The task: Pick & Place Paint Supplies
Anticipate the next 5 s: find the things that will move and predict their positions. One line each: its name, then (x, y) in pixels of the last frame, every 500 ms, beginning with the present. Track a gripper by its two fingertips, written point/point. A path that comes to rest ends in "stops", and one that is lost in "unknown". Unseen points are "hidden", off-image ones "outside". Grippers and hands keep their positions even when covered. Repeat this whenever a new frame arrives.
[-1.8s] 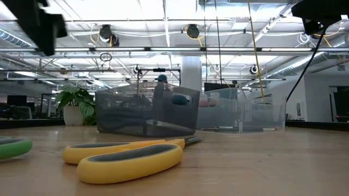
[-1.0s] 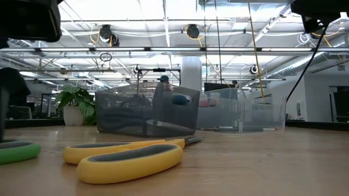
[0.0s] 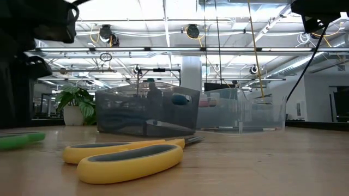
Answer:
green-handled scissors: (12, 140) (13, 141) (13, 141) (14, 141) (16, 141) (26, 140) (46, 138) (55, 138) (57, 138) (67, 143) (67, 143)
robot's left gripper: (23, 126)/(2, 124) (18, 145)/outside (15, 157)/outside (23, 152)/outside (30, 165)/(20, 171) (62, 94)/(62, 94) (89, 79)/(86, 77) outside outside outside outside
robot's right gripper: (292, 11)/(292, 11) (293, 12)/(293, 12) (293, 12)/(293, 12) (293, 12)/(293, 12) (293, 12)/(293, 12) (293, 12)/(293, 12) (293, 12)/(293, 12) (294, 11)/(294, 11) (287, 17)/(287, 17) (281, 23)/(281, 23) (268, 11)/(268, 11)

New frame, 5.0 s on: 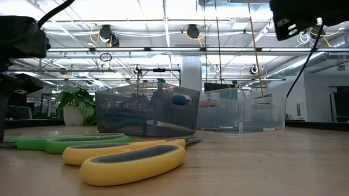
green-handled scissors: (67, 143) (67, 143) (67, 143) (67, 143) (67, 143) (67, 143) (69, 143) (81, 145) (94, 146) (104, 147) (109, 146)
yellow-handled scissors: (132, 158) (132, 158) (132, 158) (132, 158) (132, 158) (133, 158) (136, 159) (153, 163) (169, 167) (175, 169) (159, 167)
robot's left gripper: outside (44, 84)/(42, 83) (113, 50)/(112, 50) (106, 9)/(105, 6) (104, 14)/(102, 11) (41, 84)/(37, 82) outside outside (7, 188)/(6, 188) stops
robot's right gripper: (268, 11)/(268, 11) (232, 34)/(232, 34) (194, 49)/(194, 49) (109, 129)/(109, 129) (126, 148)/(126, 148) (127, 130)/(127, 130) (118, 115)/(118, 115) (123, 123)/(123, 122) (169, 169)/(149, 146) (157, 161)/(149, 149) (156, 161)/(153, 152)

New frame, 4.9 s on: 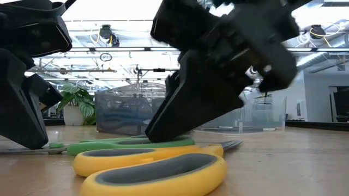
green-handled scissors: (108, 146) (111, 146) (124, 146) (139, 146) (148, 147) (154, 146) (159, 146) (163, 145) (163, 100) (152, 33) (154, 86)
yellow-handled scissors: (159, 167) (161, 167) (163, 167) (176, 168) (188, 169) stops
robot's left gripper: (8, 188)/(7, 188) (11, 186)/(8, 187) (26, 183)/(25, 183) outside (58, 194)/(58, 194) (64, 191)/(64, 191) (65, 191)/(64, 191) (67, 189)/(67, 189) (97, 29)/(94, 25) outside outside
robot's right gripper: (147, 153)/(146, 146) (166, 147)/(159, 141) (173, 159)/(163, 149) (177, 156)/(170, 148) (219, 154)/(205, 146) (241, 162)/(222, 152) (239, 178)/(220, 167) (240, 190)/(237, 189) (229, 133)/(227, 132) (165, 37)/(165, 38) (166, 86)/(166, 86)

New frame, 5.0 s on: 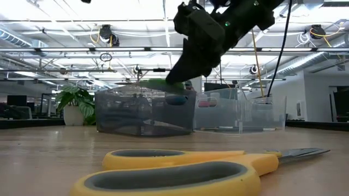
green-handled scissors: (154, 86) (153, 85) (155, 106) (158, 123) stops
yellow-handled scissors: (189, 169) (189, 169) (189, 169) (189, 169) (188, 169) (186, 168) (184, 167) (188, 155) (194, 143) (136, 162) (151, 154)
robot's left gripper: outside outside outside outside outside outside (164, 56)/(161, 45) (160, 25)/(157, 12) (134, 122)/(129, 120) (150, 127)/(142, 137) (108, 140)/(67, 137)
robot's right gripper: (166, 86)/(166, 86) (172, 93)/(172, 93) (173, 93)/(172, 92) (171, 76)/(169, 76) (192, 34)/(185, 39) (288, 51)/(264, 60) (312, 151)/(311, 151) (305, 178)/(305, 178) (296, 177)/(296, 177) outside outside

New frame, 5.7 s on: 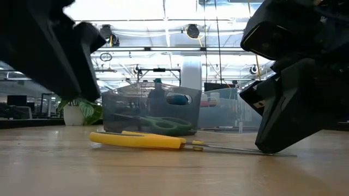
yellow-handled scissors: (172, 143) (172, 143) (172, 142) (174, 143) (176, 142) (145, 140) (149, 140) (150, 140) (148, 140) (146, 140) (144, 124)
robot's left gripper: (98, 100)/(76, 98) (120, 110)/(107, 114) (111, 141)/(94, 150) (103, 163)/(99, 166) (98, 161)/(98, 161) (103, 73)/(102, 73) (105, 133)/(99, 136) (110, 156)/(105, 161) (109, 158)/(104, 163) (108, 153)/(103, 157) (92, 165)/(89, 167)
robot's right gripper: outside outside outside outside (286, 175)/(286, 175) (311, 23)/(311, 23) (292, 33)/(292, 33) (229, 95)/(225, 95) (220, 158)/(220, 158) (252, 189)/(252, 189) (244, 179)/(244, 179)

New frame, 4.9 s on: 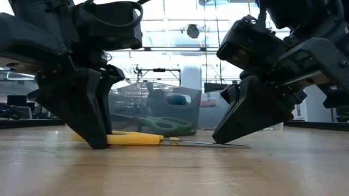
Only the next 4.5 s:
yellow-handled scissors: (145, 139) (142, 63) (137, 36) (146, 61) (145, 81) (144, 101) (145, 104) stops
robot's left gripper: (96, 167)/(93, 168) (87, 69)/(83, 68) (108, 37)/(106, 37) (120, 57)/(119, 57) (116, 74)/(114, 74) (124, 79)/(116, 78) (137, 17)/(124, 3) (102, 9)/outside (92, 46)/(80, 36) (84, 42)/(70, 31)
robot's right gripper: (250, 188)/(250, 188) (241, 80)/(241, 80) outside outside outside outside outside outside outside (285, 20)/(285, 20)

